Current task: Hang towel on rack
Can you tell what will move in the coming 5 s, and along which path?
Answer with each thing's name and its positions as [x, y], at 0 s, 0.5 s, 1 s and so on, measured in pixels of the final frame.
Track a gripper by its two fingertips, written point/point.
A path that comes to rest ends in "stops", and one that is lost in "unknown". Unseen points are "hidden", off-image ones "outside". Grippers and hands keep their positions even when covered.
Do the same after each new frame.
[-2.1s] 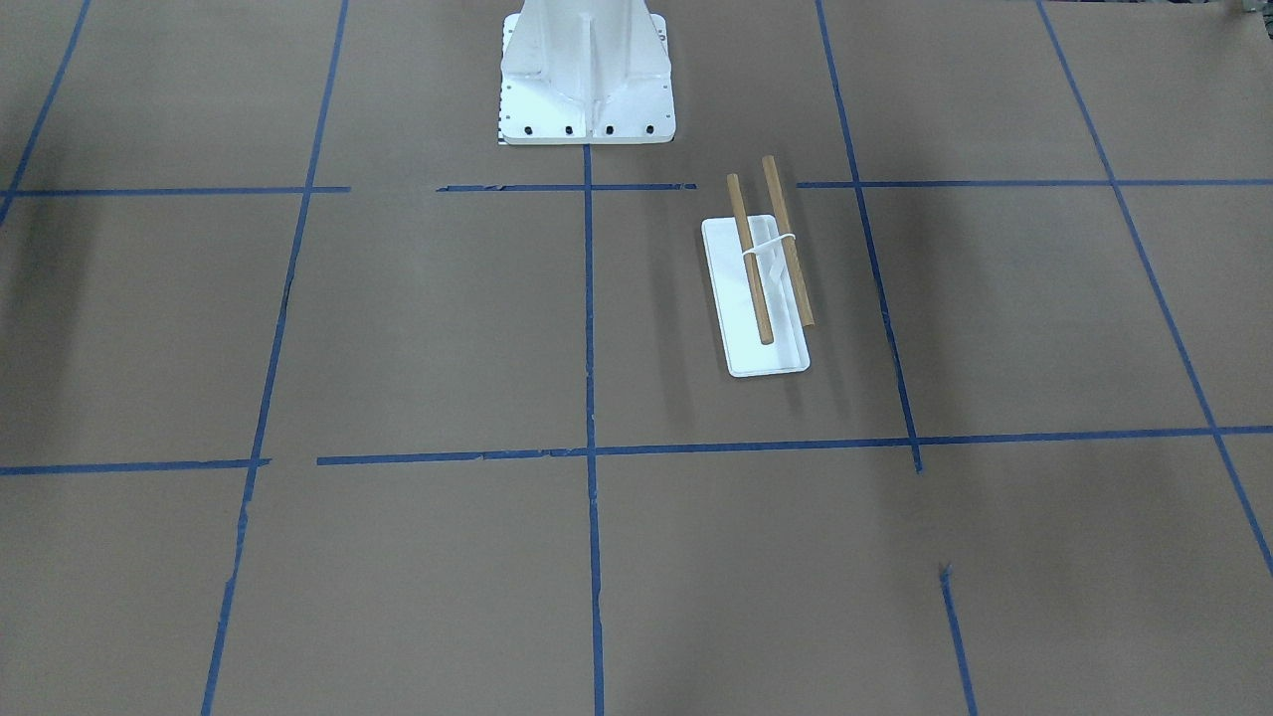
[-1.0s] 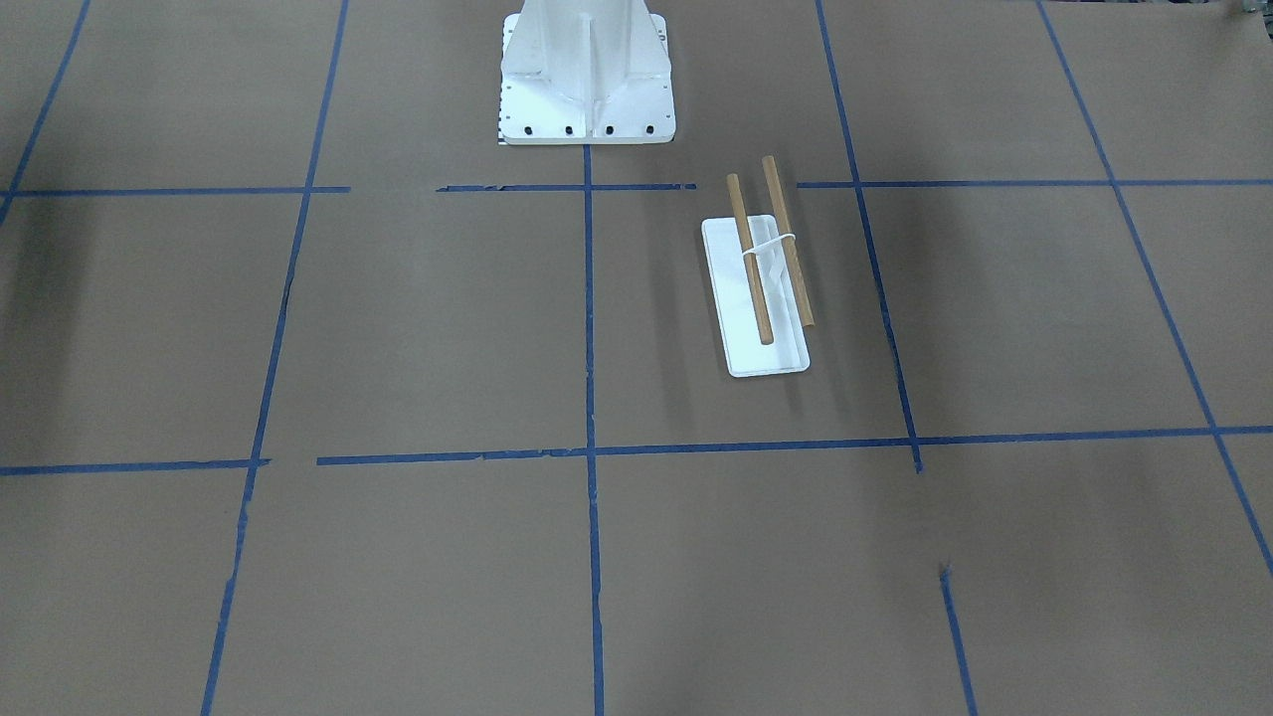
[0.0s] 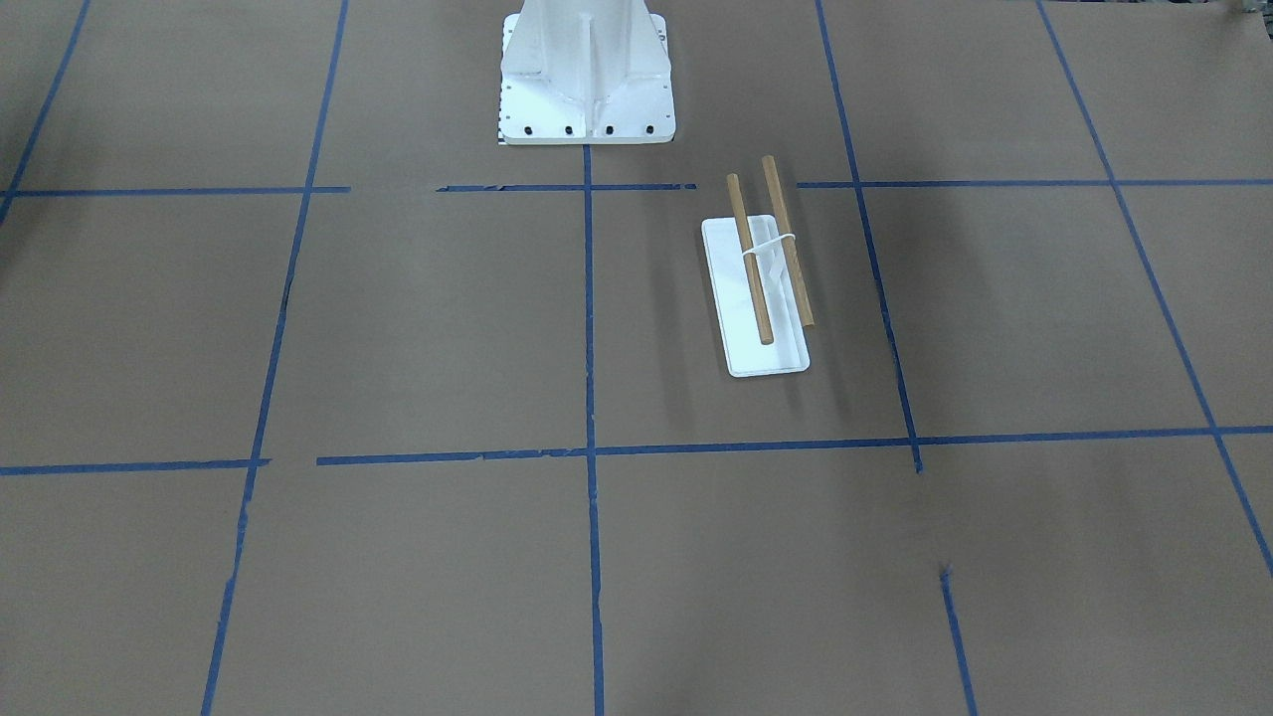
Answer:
purple towel: hidden hidden hidden hidden hidden hidden hidden hidden hidden [315, 385] [466, 277]
robot's left gripper: outside outside outside outside outside outside outside outside outside outside/[1251, 325] [1219, 368]/[1159, 338]
robot's right gripper: outside outside outside outside outside outside outside outside [32, 431]/[25, 434] [338, 349]/[331, 352] [496, 224]/[491, 228]

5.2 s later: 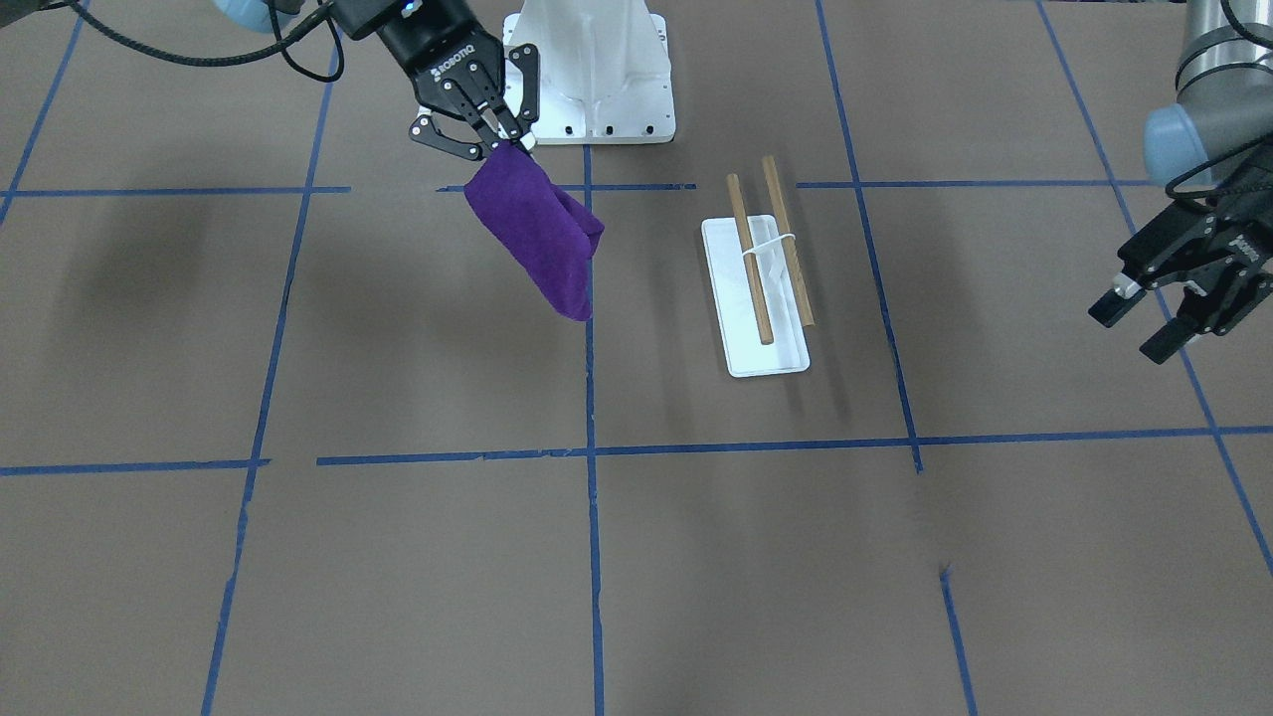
purple towel: [539, 225] [552, 210] [565, 194] [569, 180] [566, 169] [562, 169] stops
robot's left gripper: [1144, 357]/[1098, 323] [949, 323]/[928, 297] [736, 261]/[709, 233] [648, 252]/[615, 226] [622, 257]/[585, 234] [606, 247]/[566, 224] [602, 245]/[562, 222] [604, 248]/[563, 227] [602, 247]/[561, 225] [594, 238]/[551, 215] [587, 230]/[546, 207]
robot's right gripper: [540, 179]/[534, 183] [573, 146]/[567, 150] [575, 145]/[570, 149] [575, 134]/[569, 137] stops

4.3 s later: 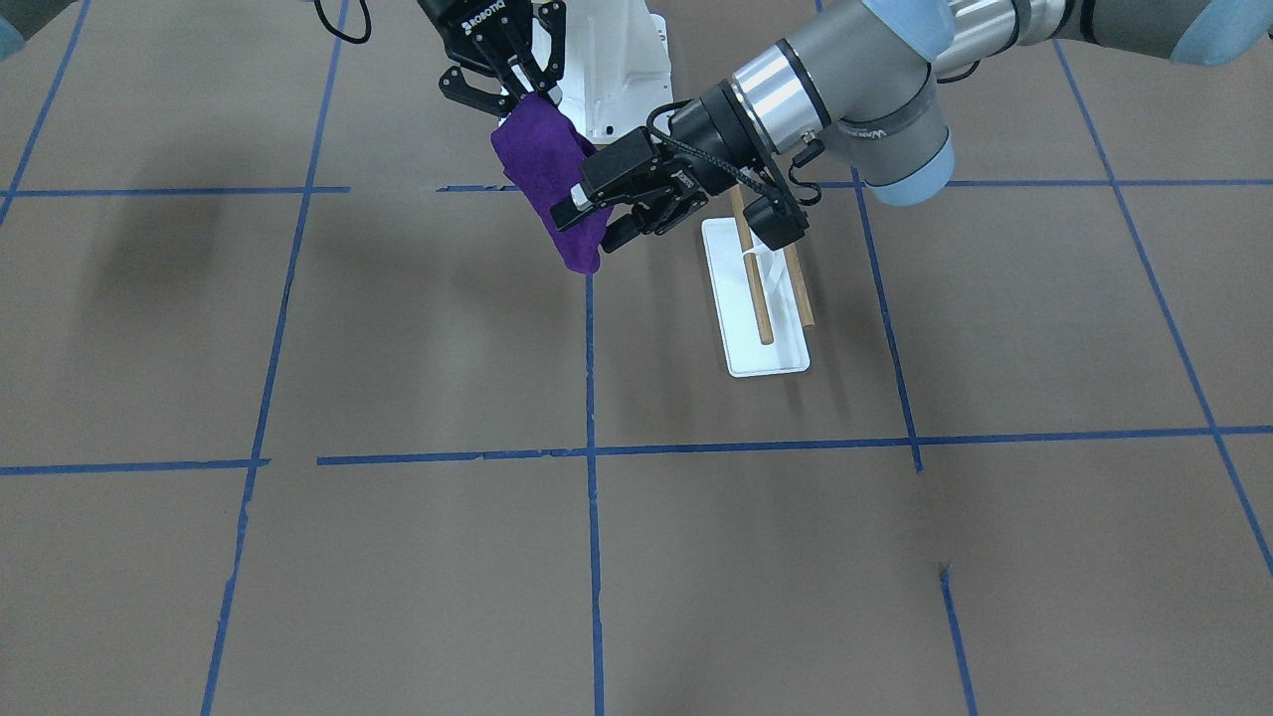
purple towel: [553, 175] [553, 173] [553, 170] [563, 186] [582, 220] [601, 252] [598, 247] [598, 247] [627, 287] [657, 280] [688, 256]
robot's left gripper: [598, 243]/[556, 221] [588, 232]/[546, 208] [579, 227]/[545, 208] [558, 212]/[557, 211] [559, 210]/[557, 209] [559, 210]/[558, 209] [559, 210]/[558, 209] [564, 213]/[562, 212] [605, 252]/[603, 251] [644, 273]/[643, 272] [701, 230]/[699, 230]
robot's right gripper: [565, 133]/[560, 137] [567, 130]/[562, 134] [569, 128]/[563, 132] [569, 125]/[564, 129] [587, 105]/[542, 138] [594, 83]/[512, 141] [554, 79]/[473, 135] [450, 57]/[368, 108] [294, 134]/[198, 164] [68, 179]/outside outside

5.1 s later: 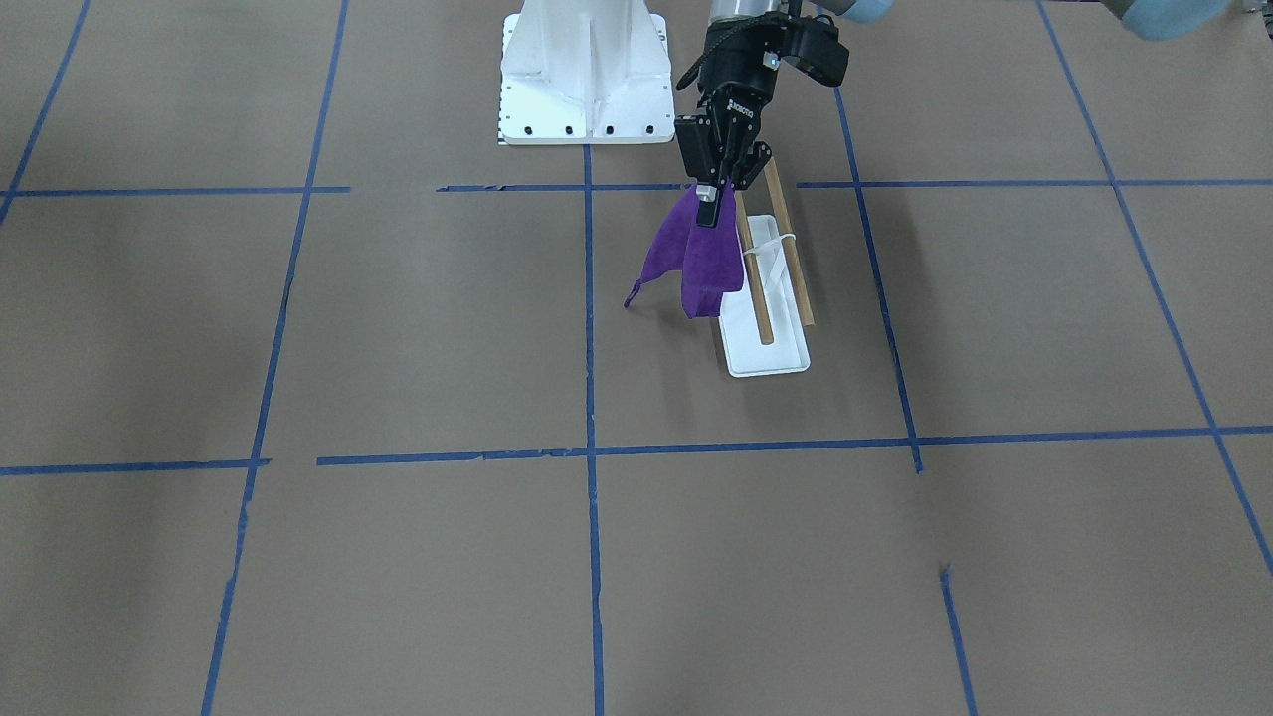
purple towel: [694, 251] [717, 250] [740, 249] [758, 249] stops
robot's left gripper: [710, 228]/[708, 228] [813, 233]/[811, 233] [876, 239]/[873, 239] [885, 231]/[847, 232] [876, 209]/[820, 209] [892, 221]/[823, 221] [961, 240]/[880, 235] [1130, 281]/[1040, 272] outside/[1265, 283] outside outside

